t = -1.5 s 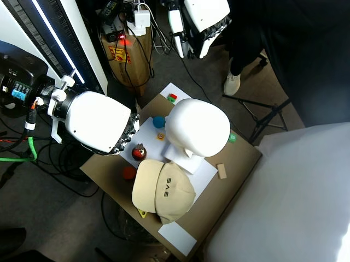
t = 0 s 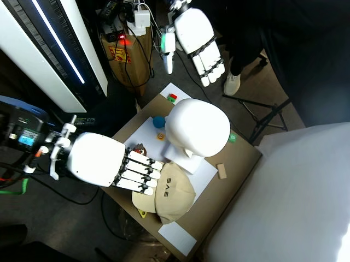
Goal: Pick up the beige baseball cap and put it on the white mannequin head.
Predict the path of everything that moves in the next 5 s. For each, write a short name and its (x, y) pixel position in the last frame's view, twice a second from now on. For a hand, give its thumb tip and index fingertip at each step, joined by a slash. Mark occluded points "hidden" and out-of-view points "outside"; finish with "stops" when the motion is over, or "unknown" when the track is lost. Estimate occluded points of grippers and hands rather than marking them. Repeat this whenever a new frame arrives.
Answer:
beige baseball cap: (164, 190) (164, 190) (164, 190) (164, 190) (167, 191) (166, 191) (164, 191) (167, 192) (172, 194) (194, 195) (234, 188)
left robot hand: (136, 158)/(162, 165) (138, 169)/(159, 175) (146, 174)/(167, 180) (155, 179)/(175, 184) (159, 180)/(178, 185) (159, 181)/(177, 186) (157, 181)/(168, 181) (164, 181)/(176, 184) (172, 181)/(189, 188) (200, 178)/(220, 182) (237, 159)/(259, 156)
right robot hand: (170, 73)/(206, 85) (173, 83)/(208, 92) (178, 84)/(212, 93) (182, 85)/(217, 94) (188, 85)/(223, 95) (189, 85)/(225, 95) (190, 84)/(225, 94) (190, 84)/(224, 96) (189, 84)/(223, 98) (193, 85)/(227, 98) (194, 84)/(228, 97)

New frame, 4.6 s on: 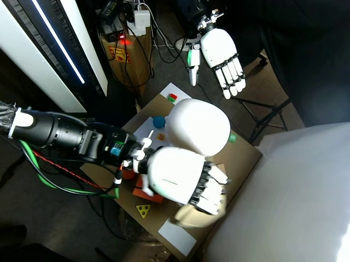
beige baseball cap: (198, 195) (242, 182) (245, 159) (223, 141) (208, 128) (194, 122) (188, 123) (185, 123) stops
left robot hand: (205, 178)/(226, 181) (244, 152)/(265, 147) (241, 129)/(258, 119) (214, 112)/(229, 103) (186, 98)/(198, 89) (161, 97)/(173, 85) (152, 103)/(165, 89) (146, 106)/(158, 93) (144, 107)/(157, 95) (145, 109)/(160, 93) (143, 115)/(155, 94)
right robot hand: (194, 85)/(227, 98) (194, 84)/(228, 97) (195, 84)/(228, 96) (195, 83)/(228, 96) (195, 82)/(228, 96) (195, 83)/(229, 94) (196, 83)/(230, 94) (196, 82)/(230, 93) stops

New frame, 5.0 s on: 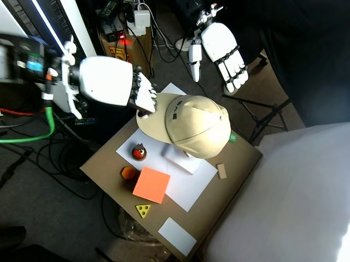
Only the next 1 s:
left robot hand: (143, 115)/(155, 94) (140, 113)/(150, 99) (137, 112)/(146, 102)
right robot hand: (196, 81)/(231, 91) (191, 66)/(210, 71) (187, 54)/(192, 56)

